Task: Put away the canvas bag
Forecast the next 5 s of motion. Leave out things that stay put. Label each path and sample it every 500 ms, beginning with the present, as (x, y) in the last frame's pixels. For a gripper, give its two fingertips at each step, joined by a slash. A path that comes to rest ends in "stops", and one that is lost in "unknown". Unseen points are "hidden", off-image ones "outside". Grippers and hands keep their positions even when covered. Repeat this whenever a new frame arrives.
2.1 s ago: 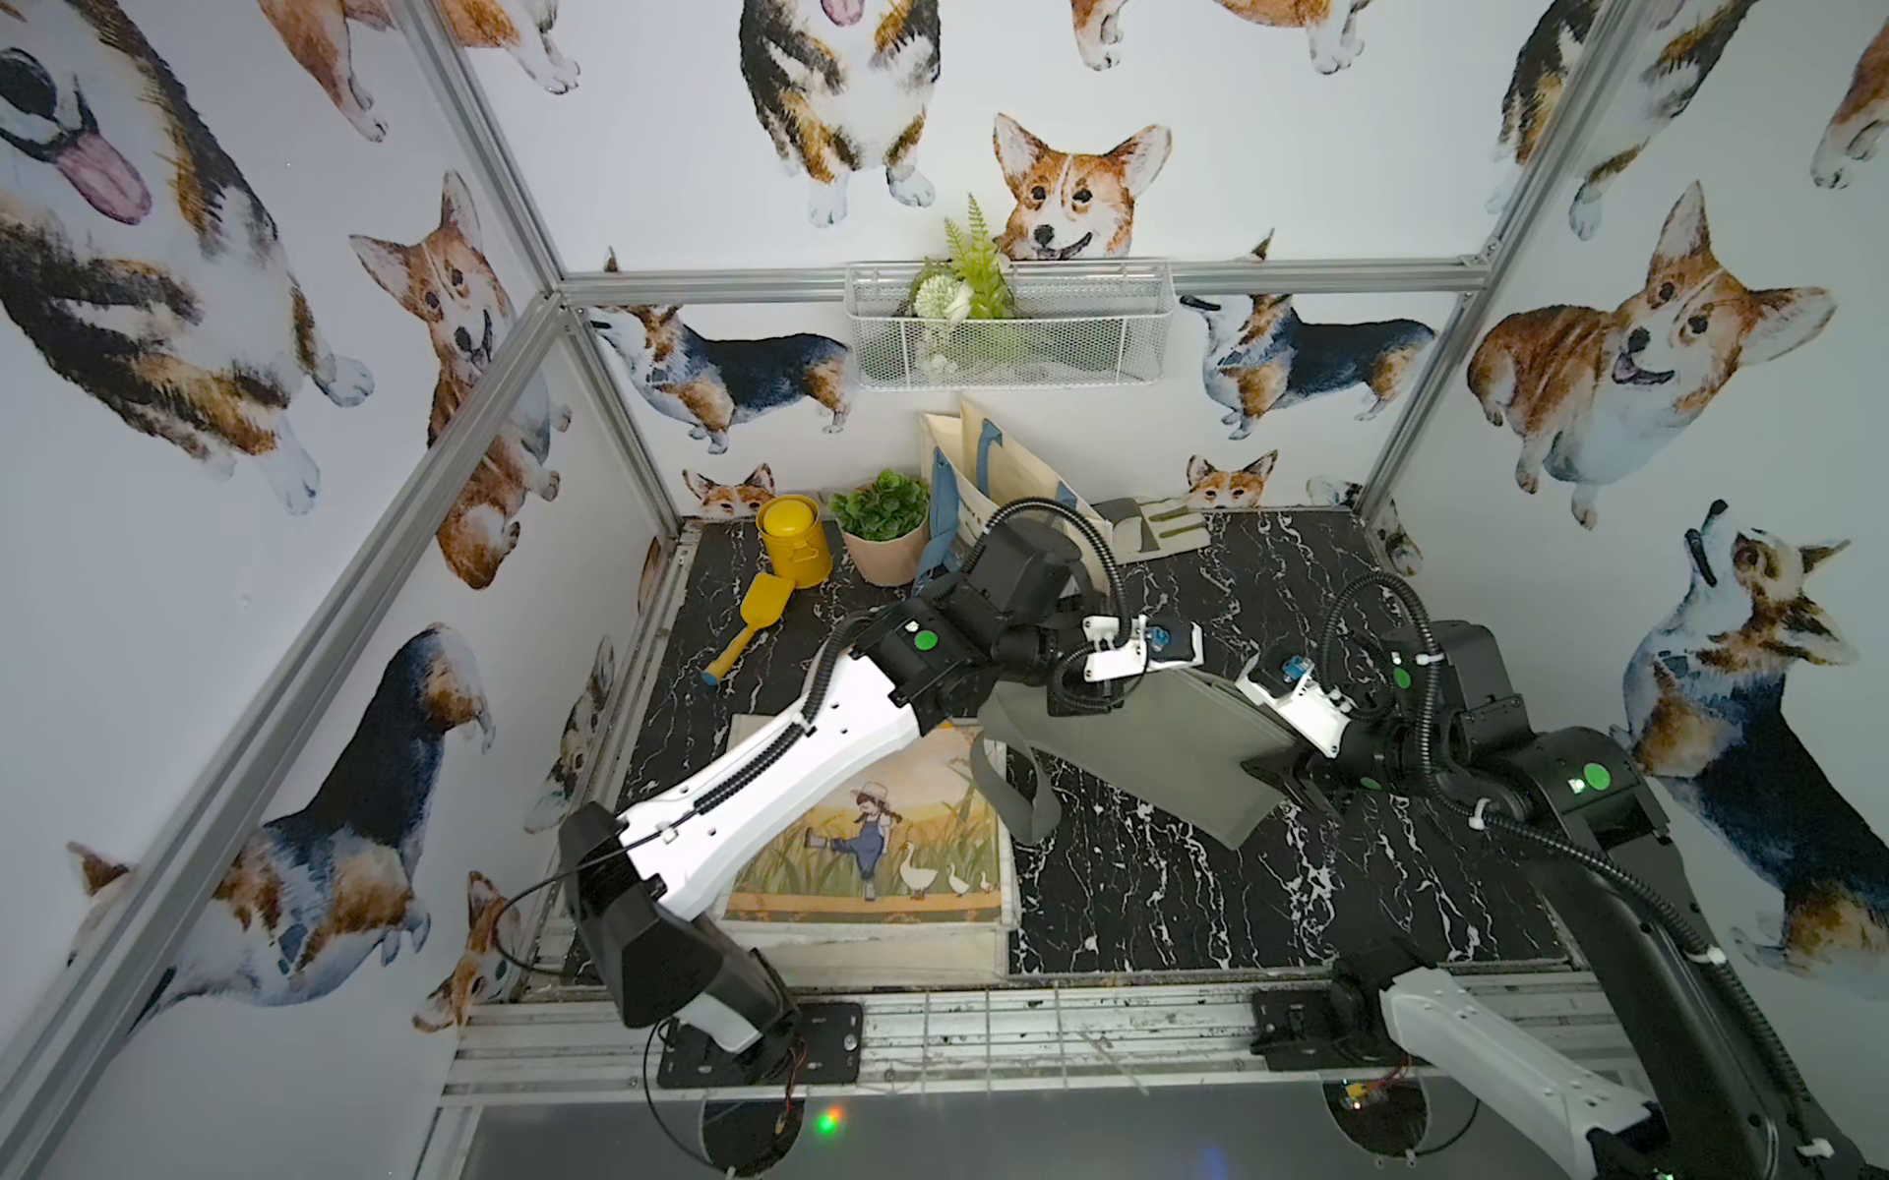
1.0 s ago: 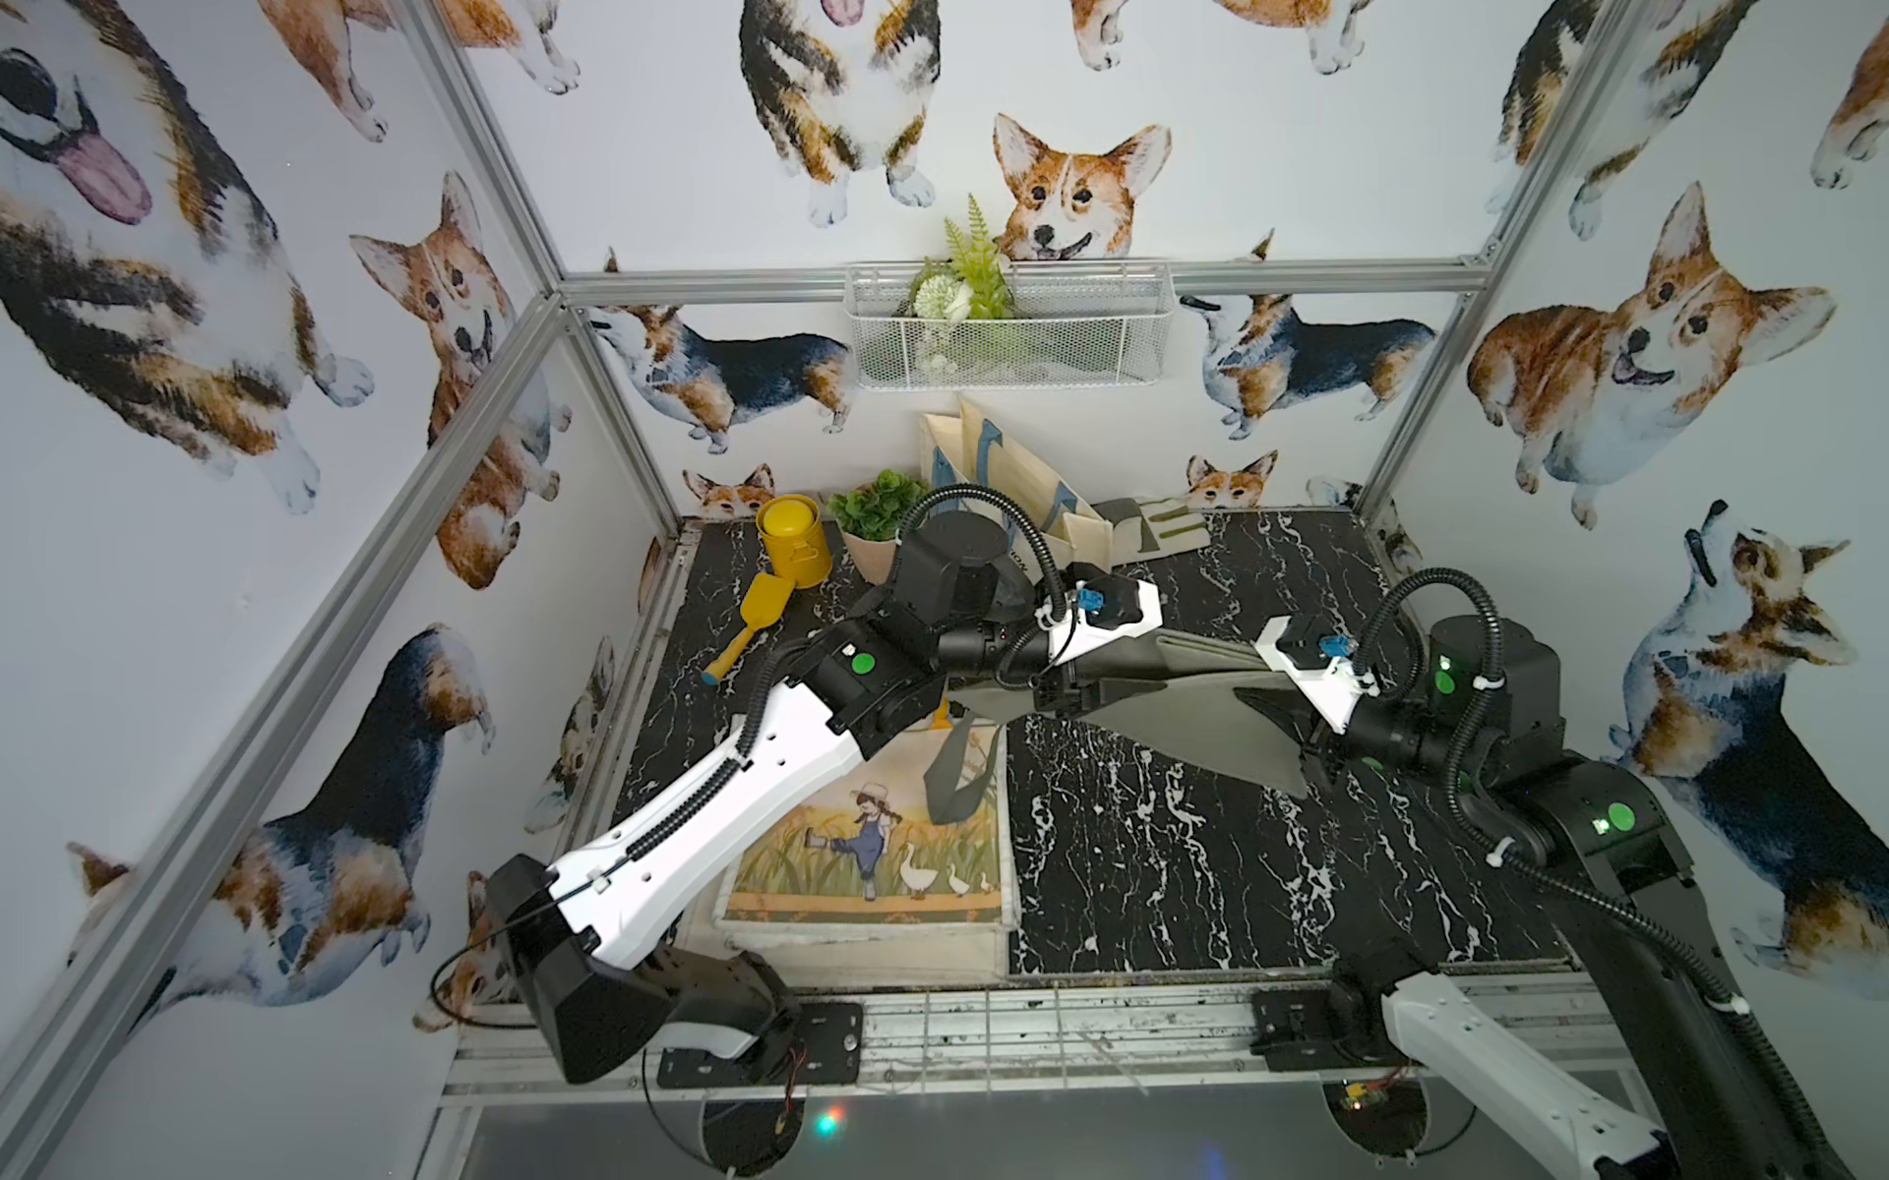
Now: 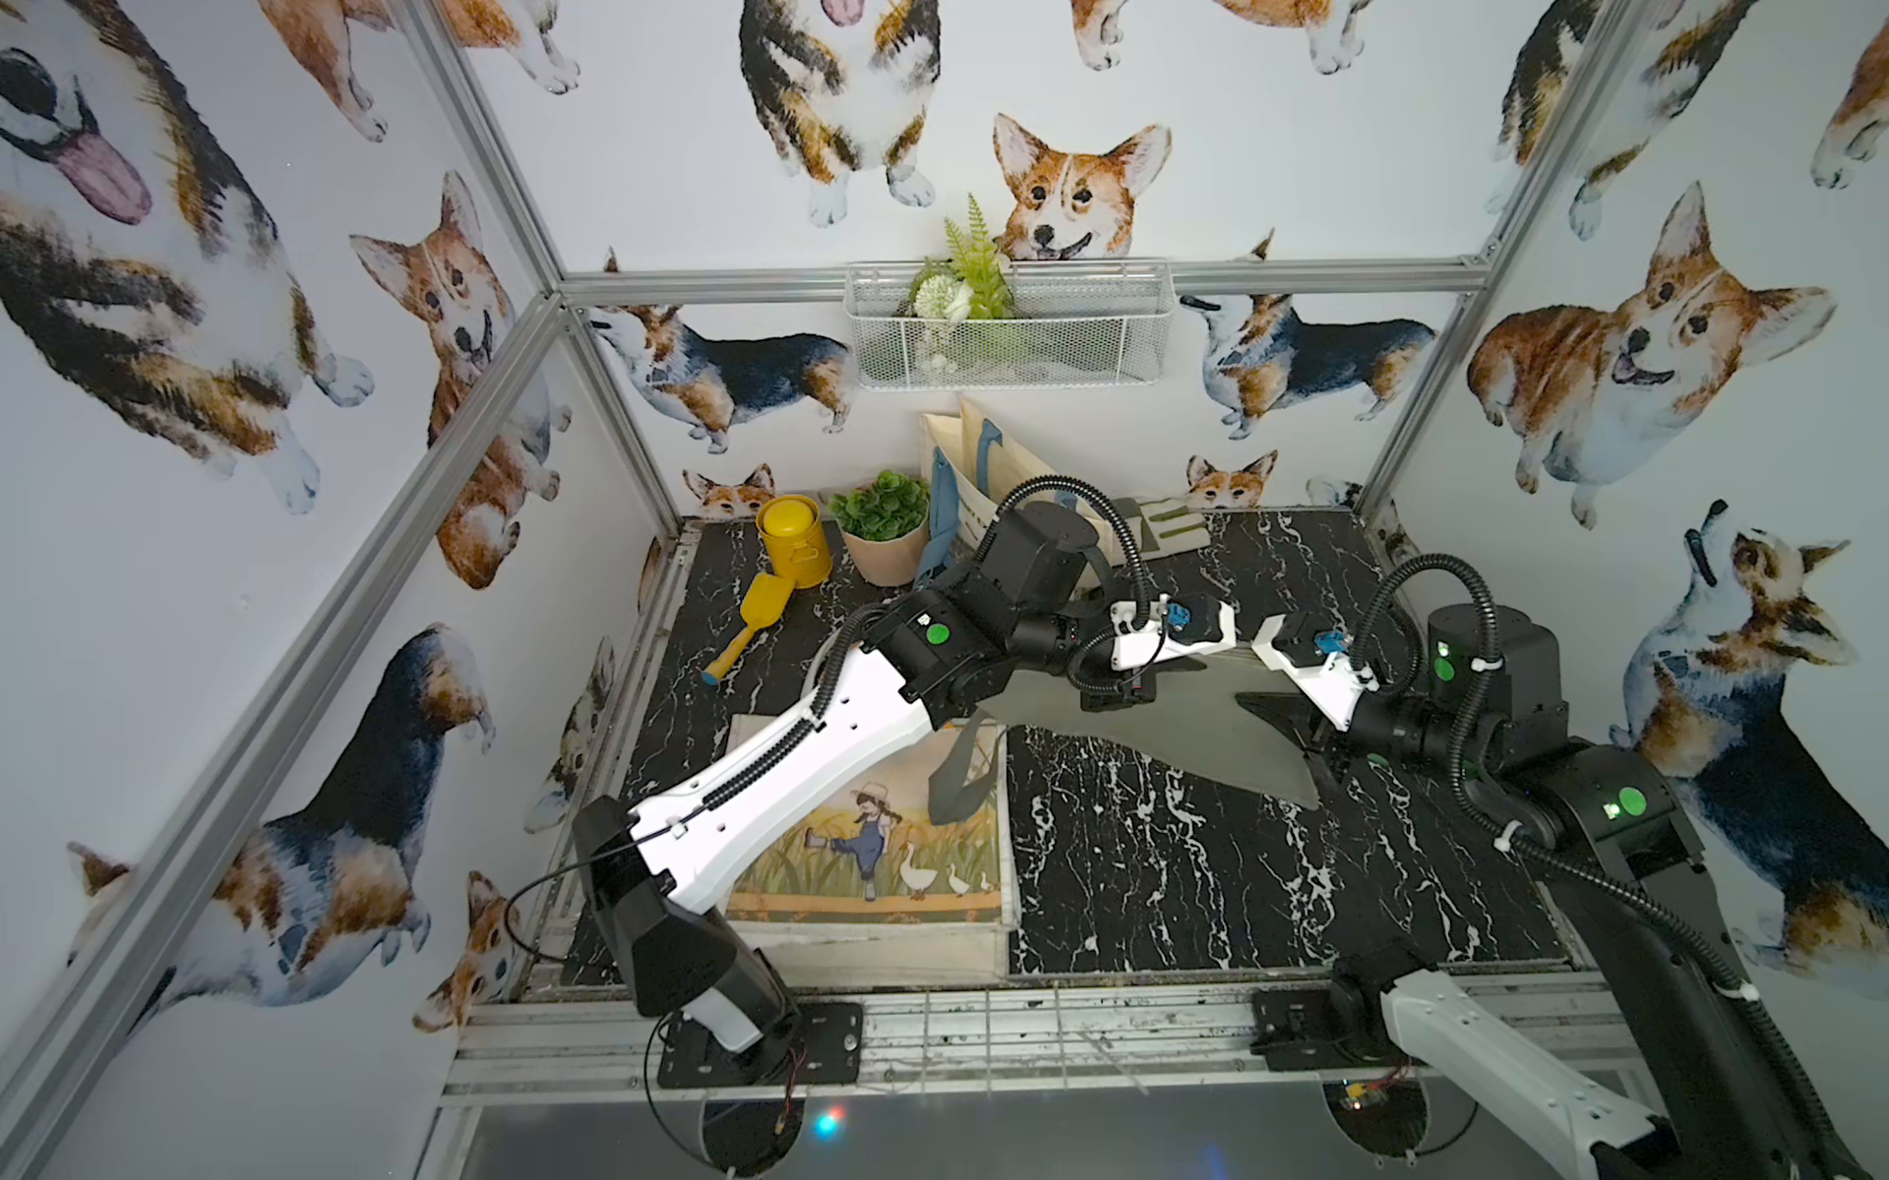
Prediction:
grey-green canvas bag: (1151, 717) (1130, 684) (1116, 655) (1089, 624) (1015, 600) (967, 584) (907, 699) (906, 754) (913, 804) (937, 816) (948, 804)
robot's left gripper: (1200, 657)/(1200, 658) (1147, 609)/(1148, 614) (1117, 583)/(1118, 588) (1039, 514)/(1079, 563) (789, 546)/(855, 534) (755, 557)/(815, 530) (735, 602)/(795, 571) (746, 665)/(806, 634) (778, 750)/(828, 707) (799, 809)/(841, 760) (846, 780)/(864, 763)
robot's right gripper: (1237, 699)/(1245, 684) (1235, 730)/(1260, 686) (1242, 698)/(1243, 696) (1218, 651)/(1220, 649) (1127, 648)/(1128, 646) (1060, 599)/(1062, 597) (994, 750)/(995, 747) (990, 868)/(995, 825) (1013, 887)/(1018, 832) (1050, 835)/(1070, 794) (1020, 769)/(1047, 762)

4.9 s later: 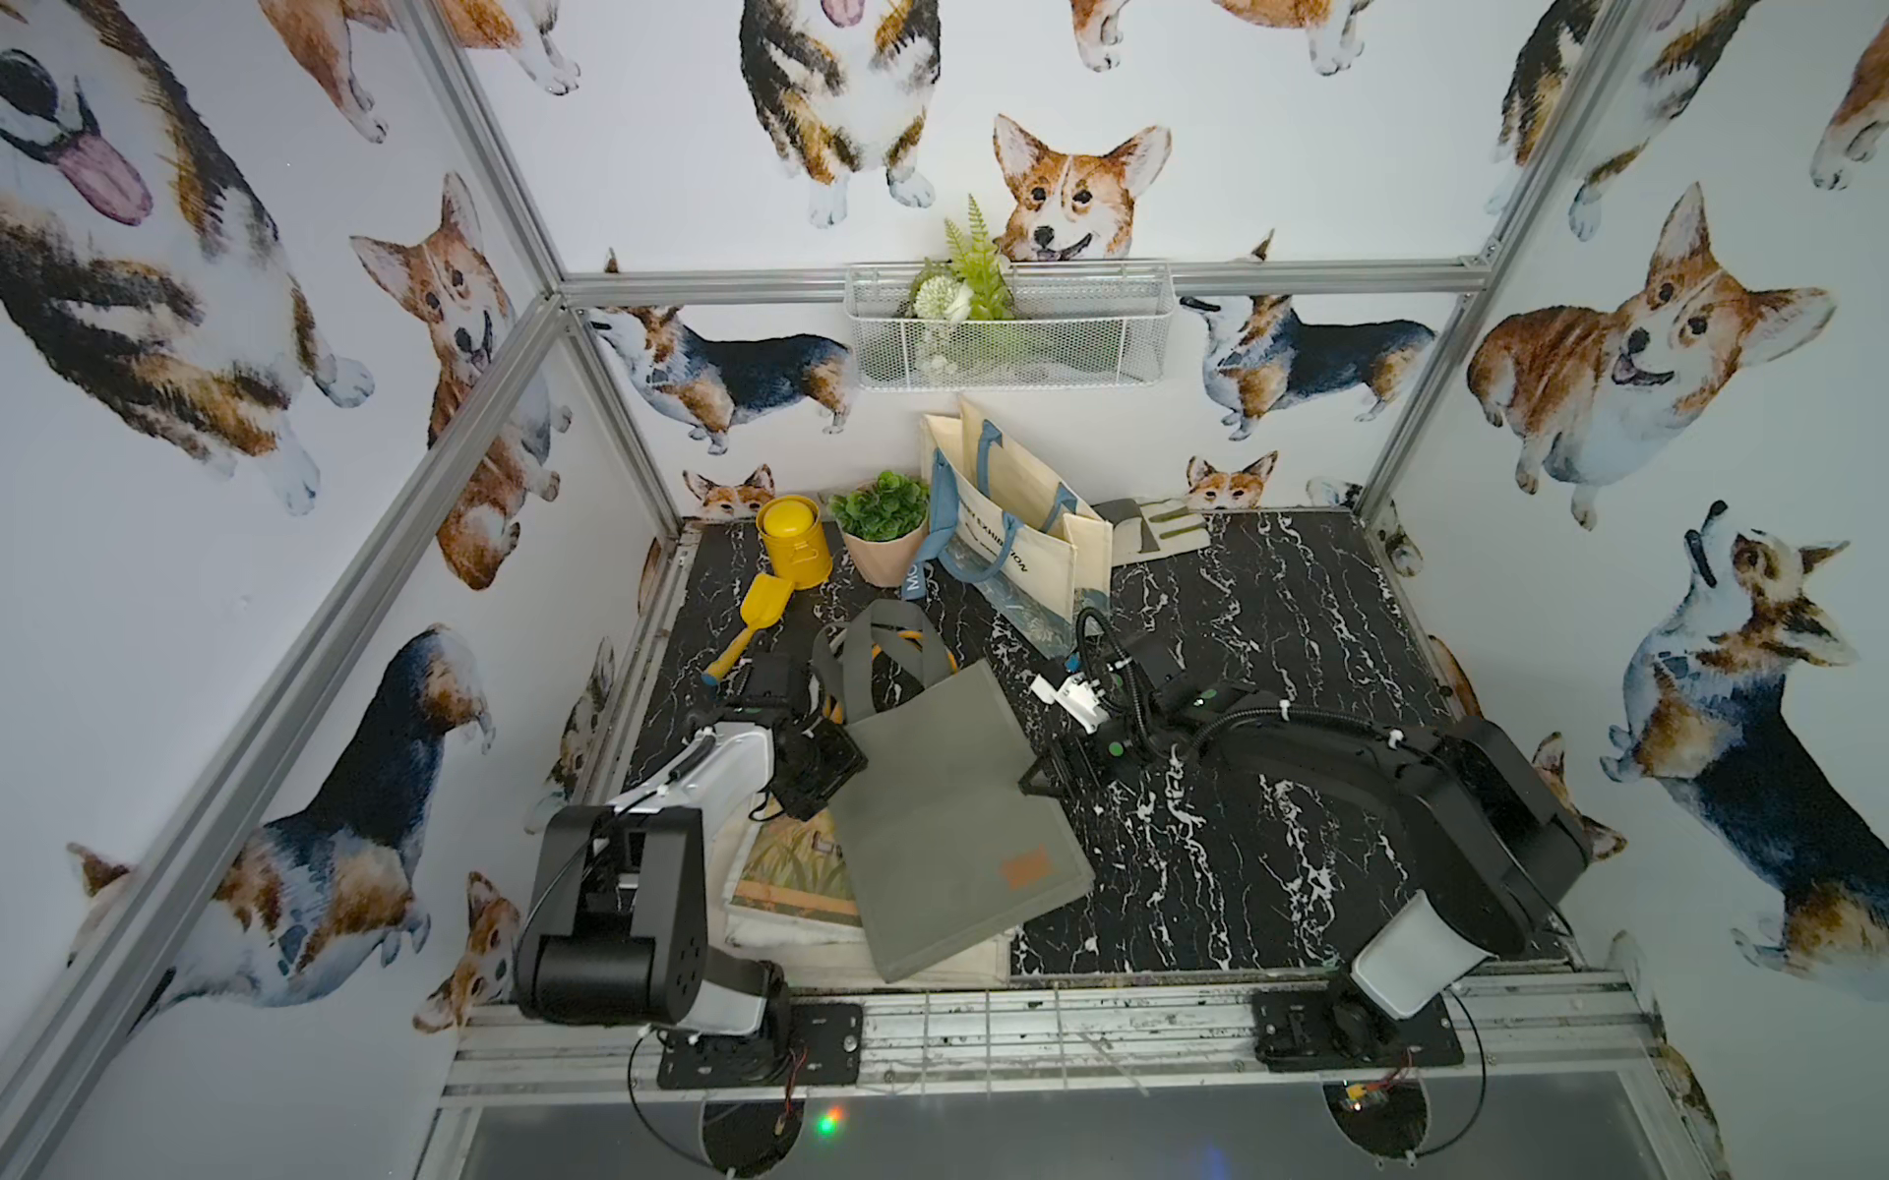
grey-green canvas bag: (948, 811) (950, 784) (929, 778) (898, 780) (890, 794) stops
cream and blue exhibition tote: (1015, 537) (1015, 537) (1015, 537) (1015, 537) (1015, 537) (1015, 537) (1014, 537) (1013, 537) (1015, 537) (1039, 549) (1125, 652)
robot's left gripper: (835, 794)/(865, 765) (852, 739)/(854, 737) (843, 698)/(846, 697) (822, 690)/(825, 689) (787, 676)/(827, 664) (928, 740)/(968, 743) (950, 725)/(990, 733) (909, 641)/(962, 667) (908, 621)/(960, 653) (964, 558)/(1009, 612) (1059, 536)/(1085, 612)
robot's right gripper: (1023, 783)/(1051, 767) (1018, 758)/(1034, 759) (1019, 759)/(1019, 759) (986, 793)/(994, 794) (1014, 760)/(1036, 755) (1088, 673)/(1139, 649) (1075, 625)/(1126, 596) (1053, 600)/(1098, 571) (1077, 580)/(1079, 578) (1133, 580)/(1135, 578) (1201, 659)/(1202, 657)

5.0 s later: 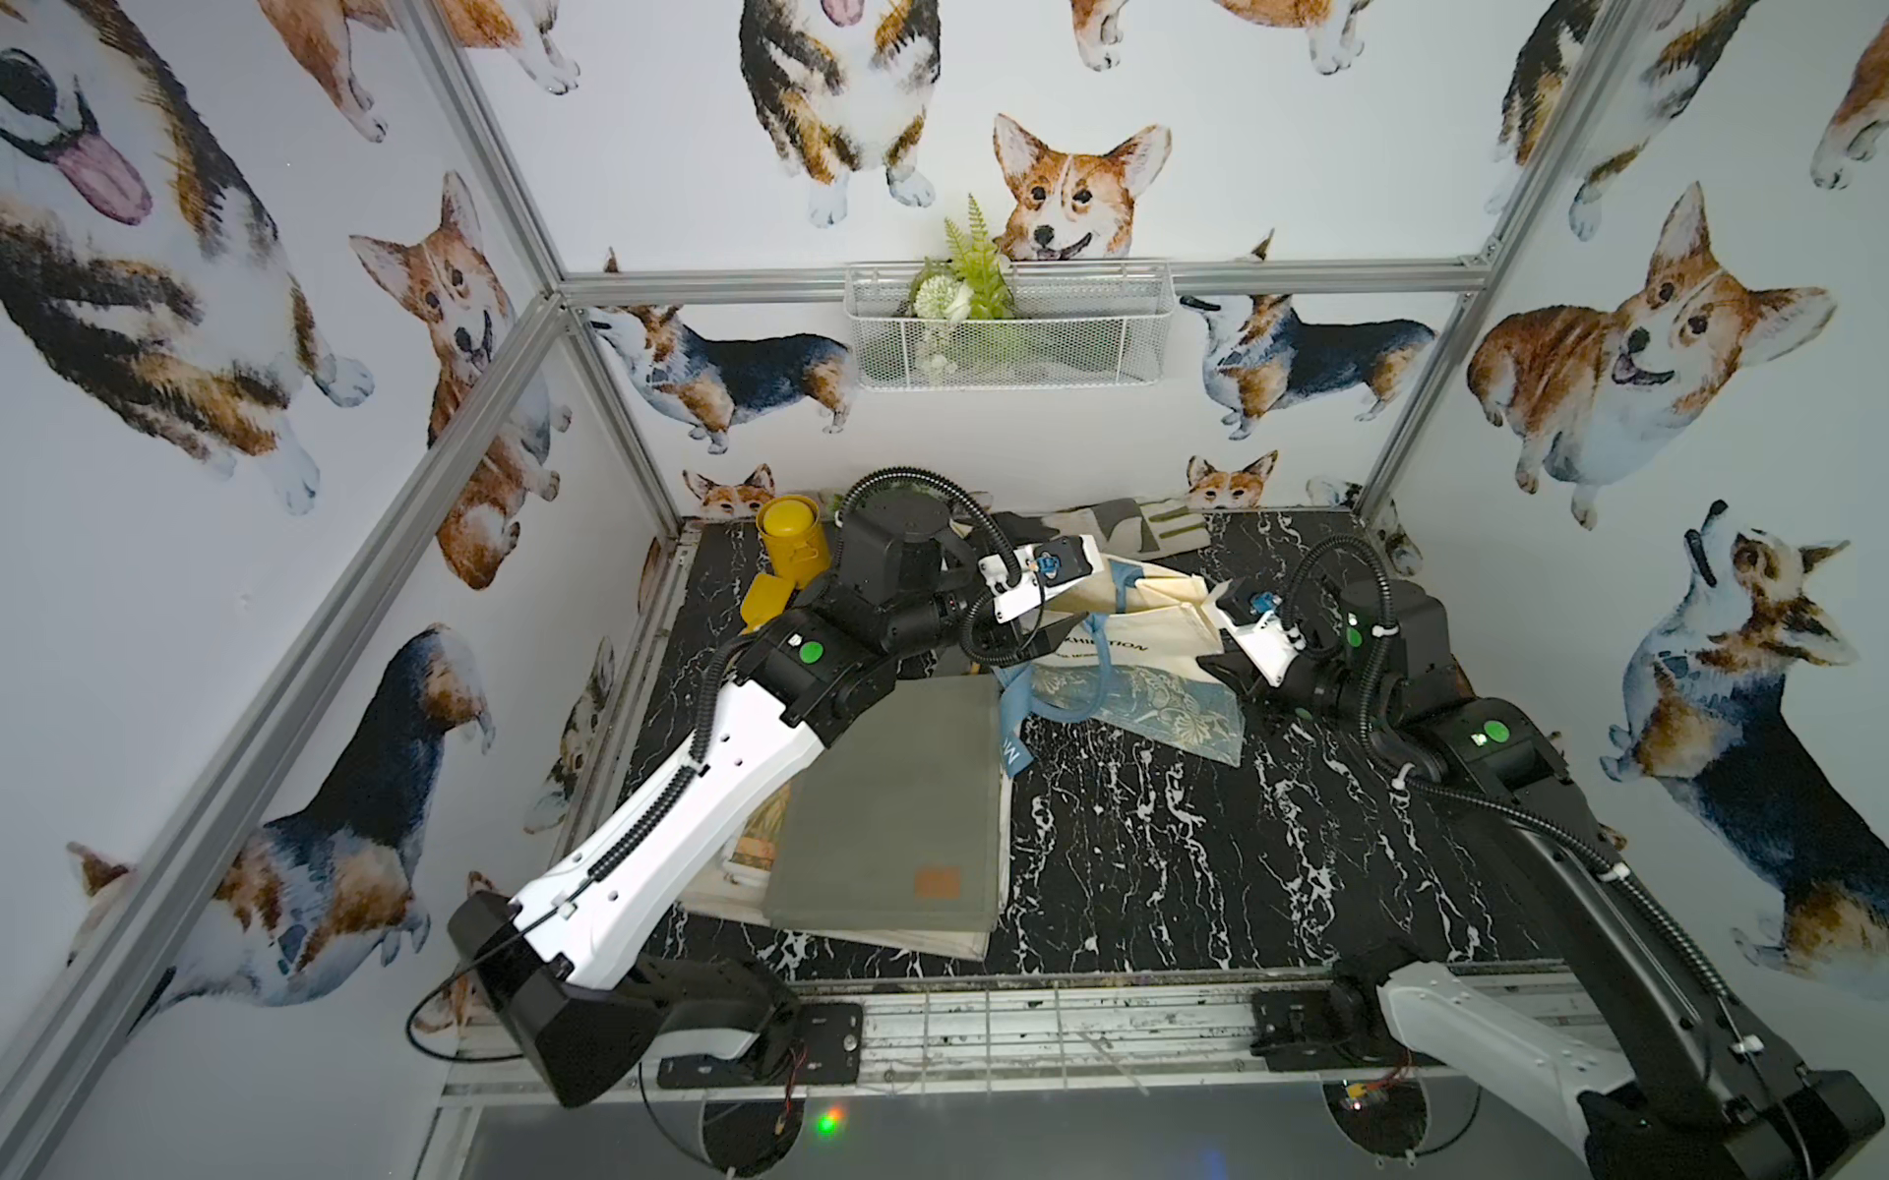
cream and blue exhibition tote: (1125, 652) (1139, 684) (1144, 693) (1136, 688) (1136, 652) (1129, 633) (1147, 644) (1160, 658) (1150, 664) (1126, 685) (1142, 674)
robot's left gripper: (1059, 536)/(1085, 612) (1151, 580)/(1156, 668) (1186, 615)/(1187, 687) (1182, 627)/(1182, 632) (1136, 567)/(1138, 572) (1091, 518)/(1122, 578) (1095, 528)/(1122, 603) (1170, 566)/(1178, 649) (1164, 597)/(1167, 624) (1105, 612)/(1106, 615) (1074, 581)/(1075, 585)
robot's right gripper: (1201, 659)/(1202, 657) (1210, 693)/(1211, 690) (1213, 703)/(1214, 700) (1201, 740)/(1231, 688) (1217, 714)/(1229, 697) (1233, 675)/(1235, 671) (1250, 662)/(1253, 659) (1242, 666)/(1244, 662) (1237, 670)/(1241, 664) (1200, 699)/(1236, 647) (1195, 668)/(1221, 631)

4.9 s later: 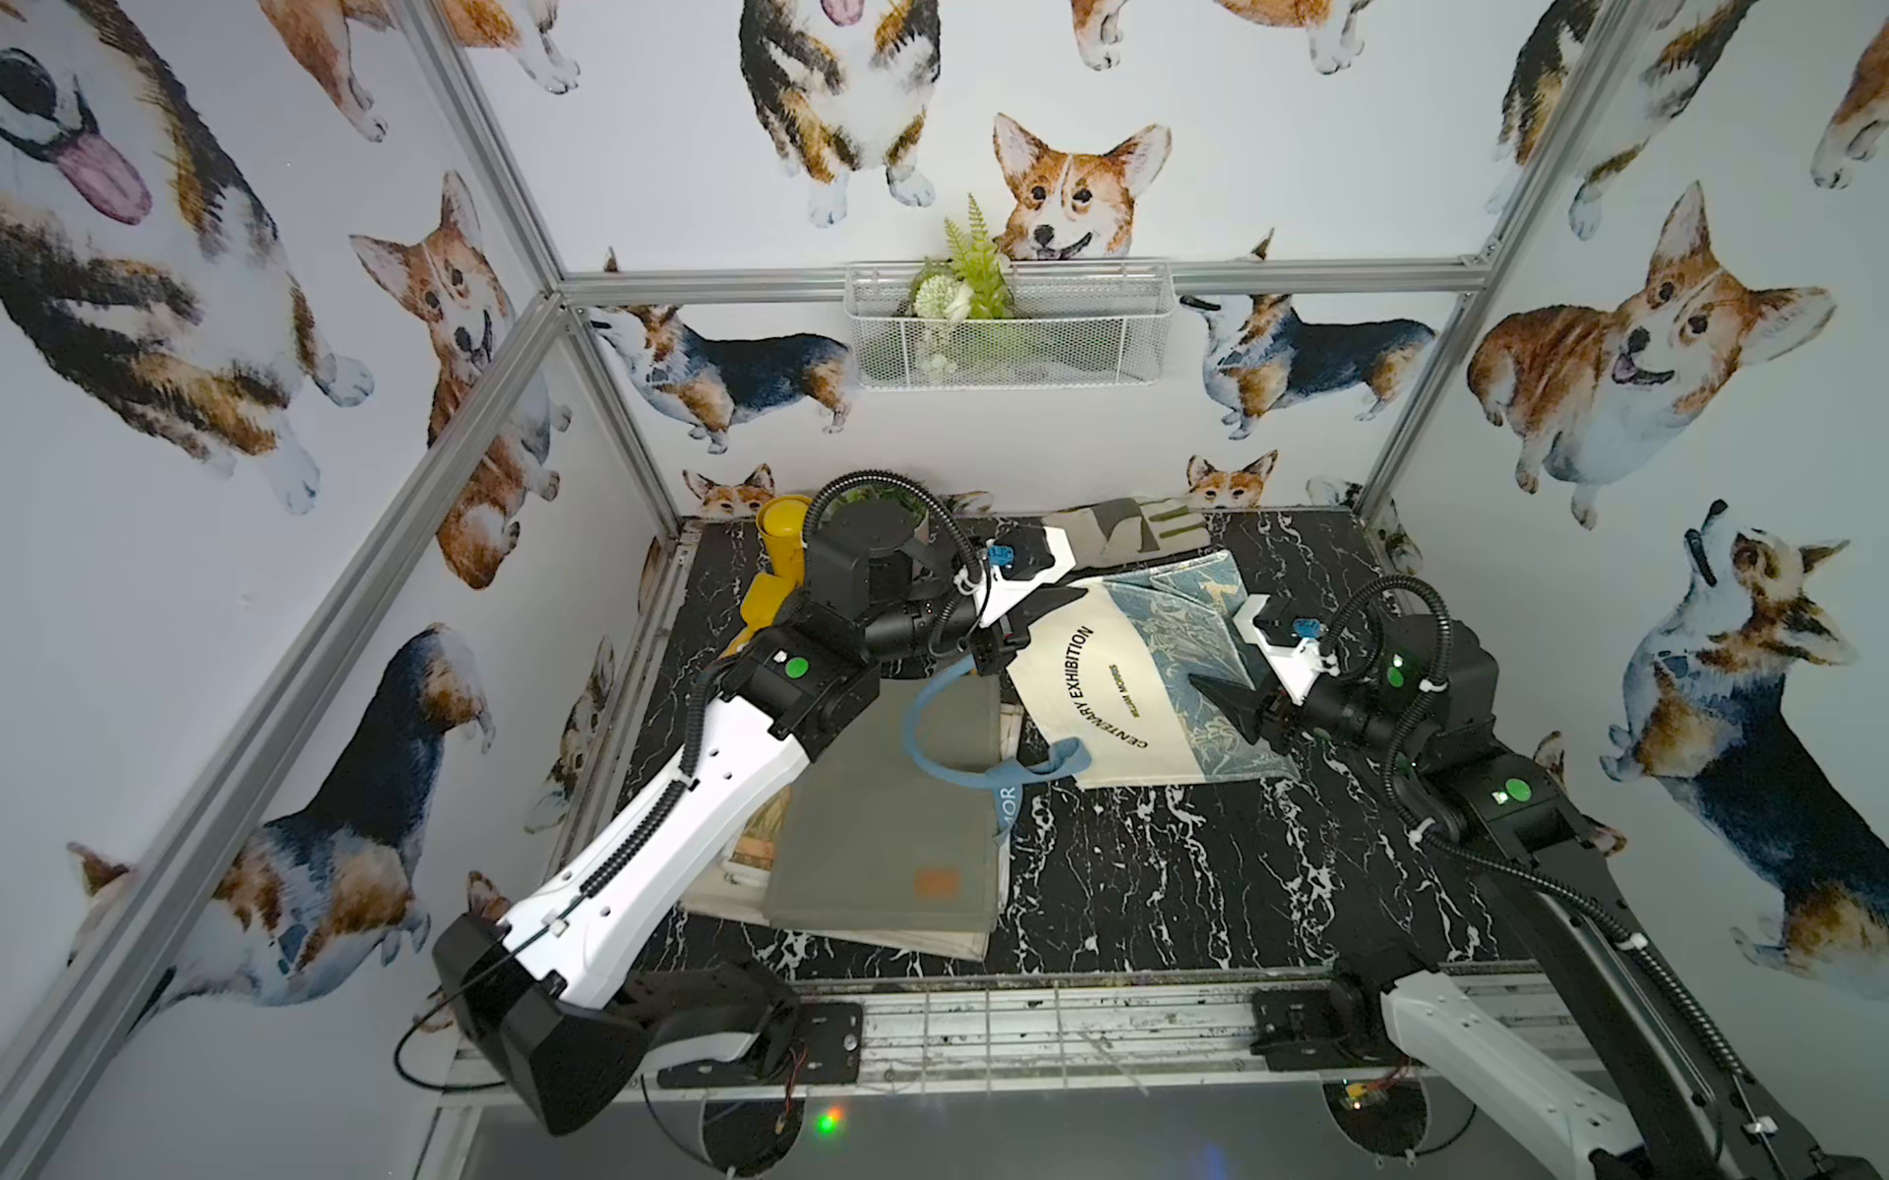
cream and blue exhibition tote: (1145, 676) (1130, 668) (1156, 678) (1161, 670) (1136, 640) (1125, 627) (1107, 622) (1075, 553) (1023, 552) (959, 676) (948, 733)
robot's left gripper: (1080, 584)/(1081, 588) (1053, 576)/(1056, 582) (1104, 557)/(1126, 639) (1121, 544)/(1140, 613) (1106, 533)/(1108, 537) (1096, 502)/(1098, 506) (1031, 488)/(1062, 540) (808, 440)/(899, 469) (704, 511)/(797, 499) (699, 623)/(788, 602) (750, 688)/(829, 669)
robot's right gripper: (1192, 675)/(1225, 630) (1202, 654)/(1203, 653) (1208, 657)/(1208, 655) (1204, 656)/(1205, 654) (1197, 687)/(1222, 645) (1226, 676)/(1226, 676) (1205, 669)/(1206, 667) (1169, 602)/(1170, 601) (1129, 592)/(1130, 591) (1053, 741)/(1054, 739) (1028, 856)/(1045, 803)

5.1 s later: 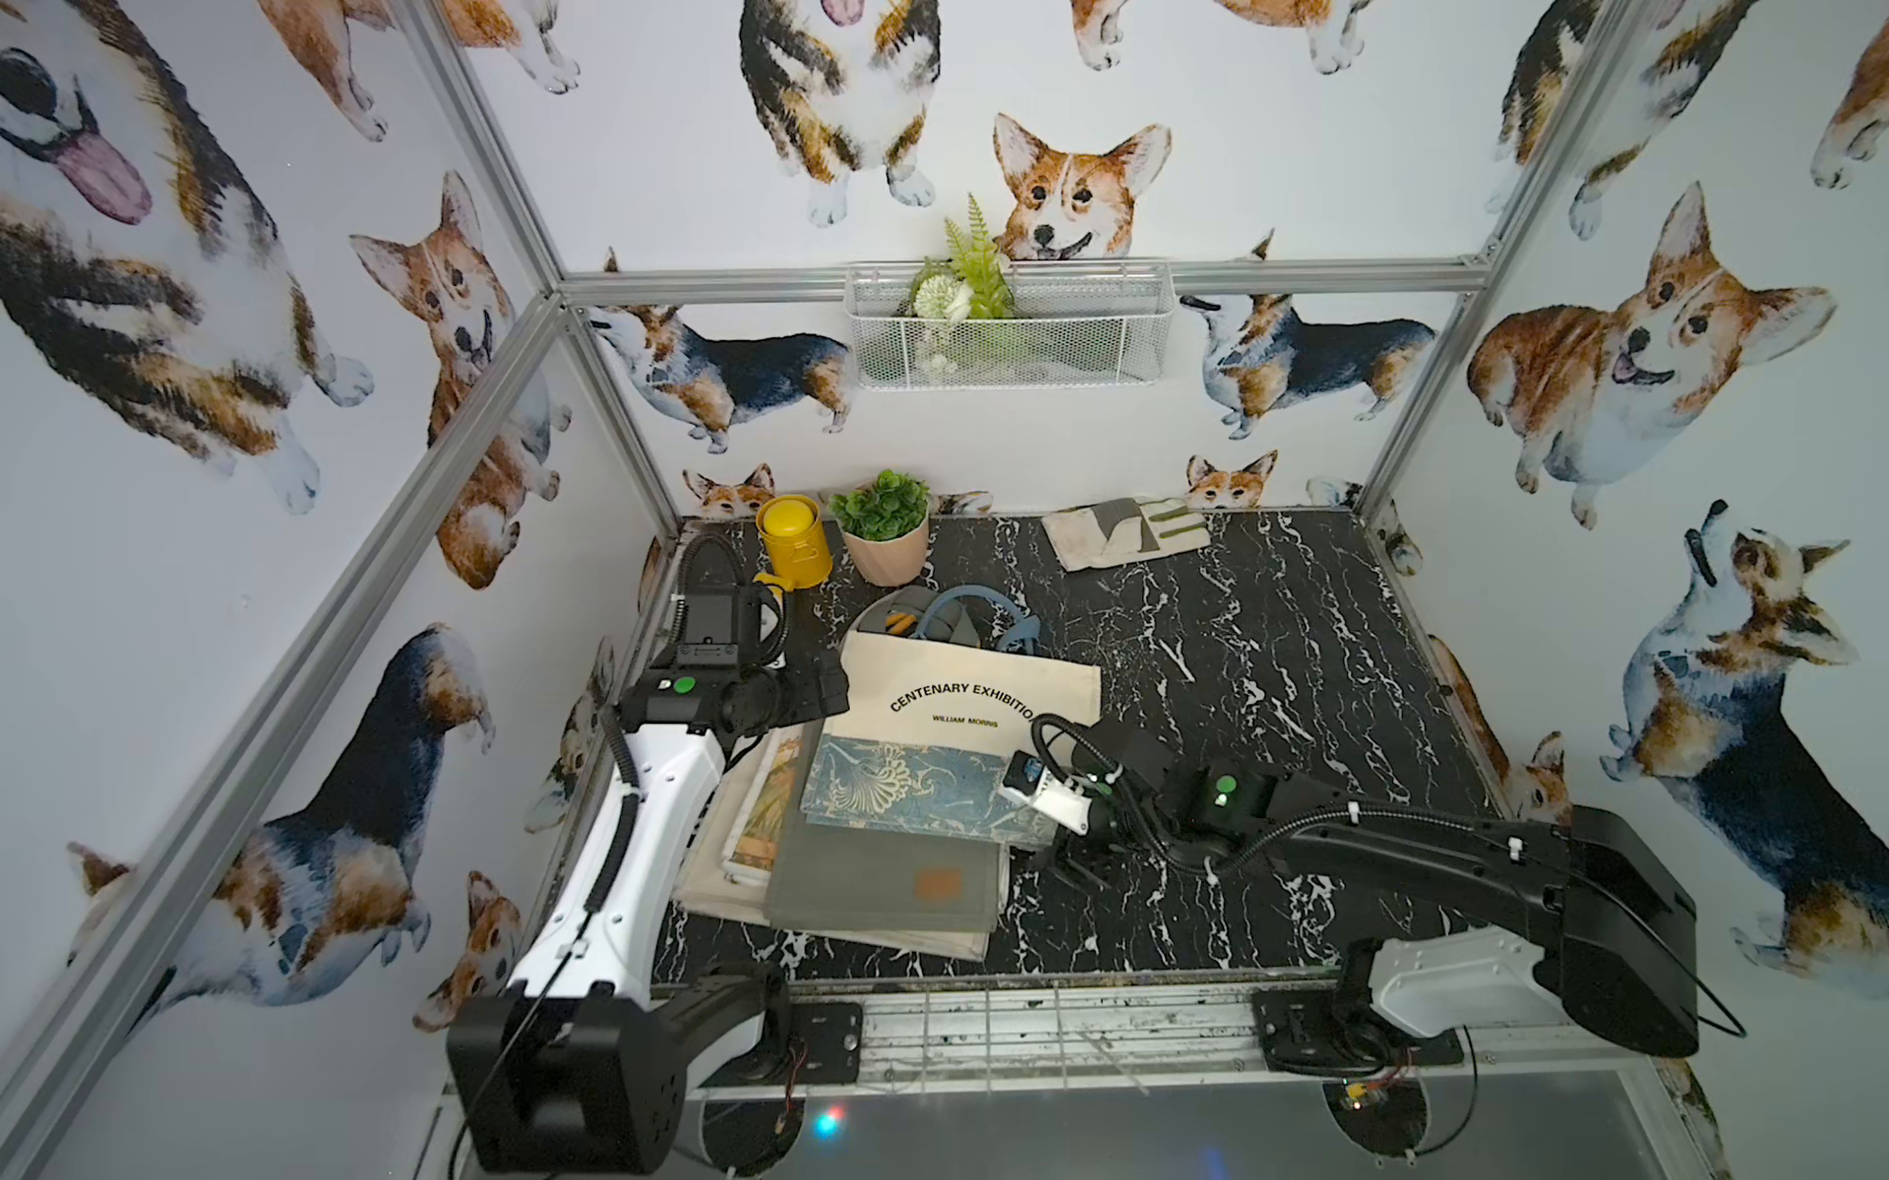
cream and blue exhibition tote: (950, 740) (953, 740) (957, 740) (965, 737) (952, 740) (927, 765) (907, 785) (886, 774) (875, 788) stops
robot's left gripper: (772, 699)/(846, 681) (814, 708)/(871, 692) (836, 713)/(871, 701) (847, 697)/(848, 697) (845, 694)/(846, 694) (803, 700)/(804, 700) (773, 746)/(774, 746) (750, 706)/(750, 705) (734, 735)/(741, 733) (747, 732)/(790, 719) (797, 807)/(835, 788)
robot's right gripper: (1036, 857)/(1056, 801) (1065, 767)/(1103, 764) (1049, 746)/(1078, 760) (1063, 751)/(1065, 752) (1063, 757)/(1063, 757) (1038, 785)/(1038, 785) (1027, 805)/(1027, 805) (1008, 784)/(1008, 783) (995, 801)/(1014, 798) (1023, 791)/(1049, 769) (967, 830)/(987, 804)

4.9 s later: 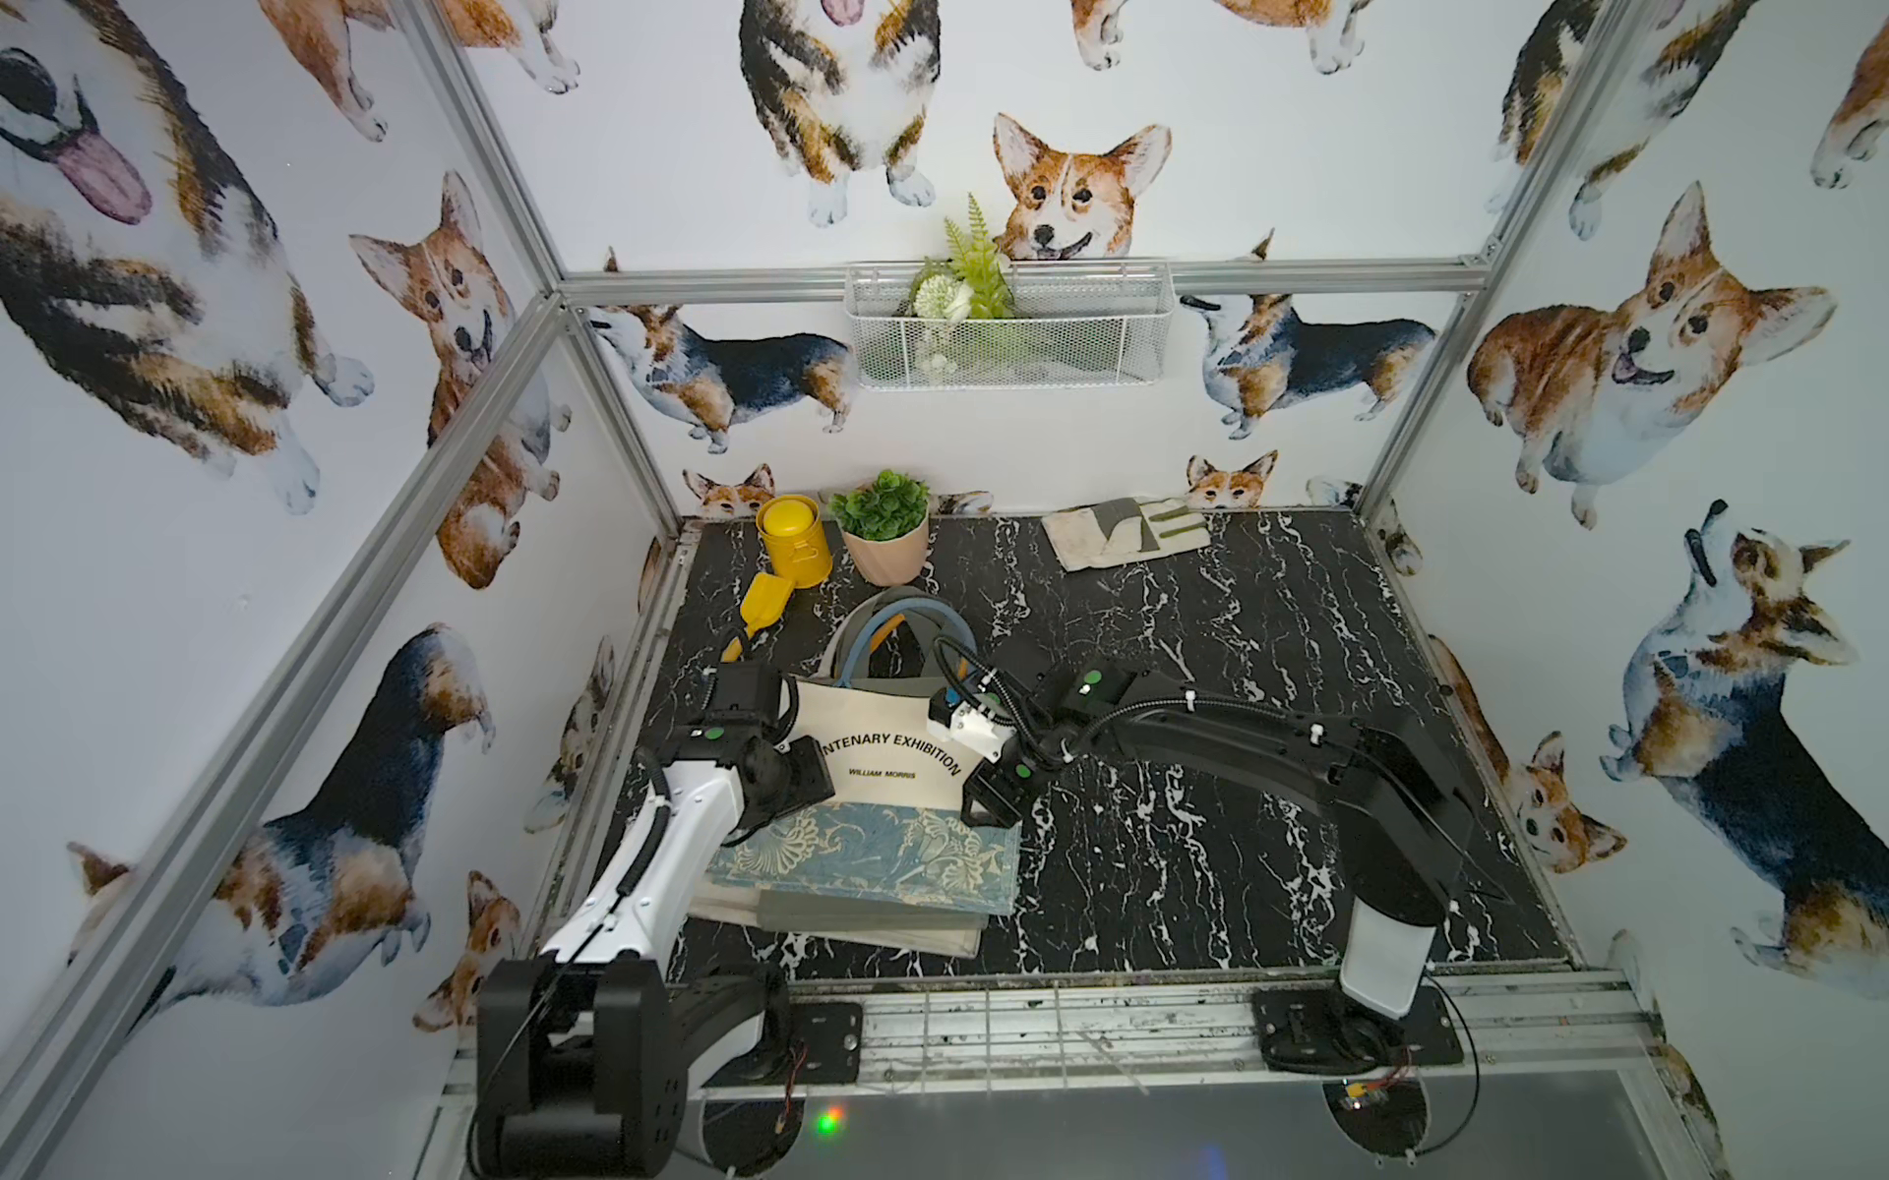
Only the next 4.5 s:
grey-green canvas bag: (880, 796) (880, 794) (923, 741) (940, 745) stops
cream and blue exhibition tote: (871, 794) (871, 788) (914, 732) (931, 734) stops
farmer-print tote with yellow handles: (868, 794) (868, 791) (911, 738) (928, 742) stops
plain beige canvas bag: (847, 811) (847, 805) (891, 753) (908, 755) stops
robot's left gripper: (789, 800)/(829, 782) (810, 814)/(846, 792) (857, 754)/(888, 736) (846, 758)/(880, 741) (846, 786)/(885, 776) (823, 819)/(866, 804) (810, 773)/(853, 759) (760, 728)/(829, 723) (757, 706)/(828, 700) (764, 677)/(835, 673)
robot's right gripper: (968, 819)/(988, 793) (951, 821)/(972, 794) (982, 747)/(1006, 724) (1002, 760)/(1026, 735) (1020, 796)/(1042, 765) (1044, 829)/(1063, 792) (1061, 799)/(1088, 761) (1232, 695)/(1304, 691) (1262, 695)/(1331, 704) (1251, 681)/(1319, 685)

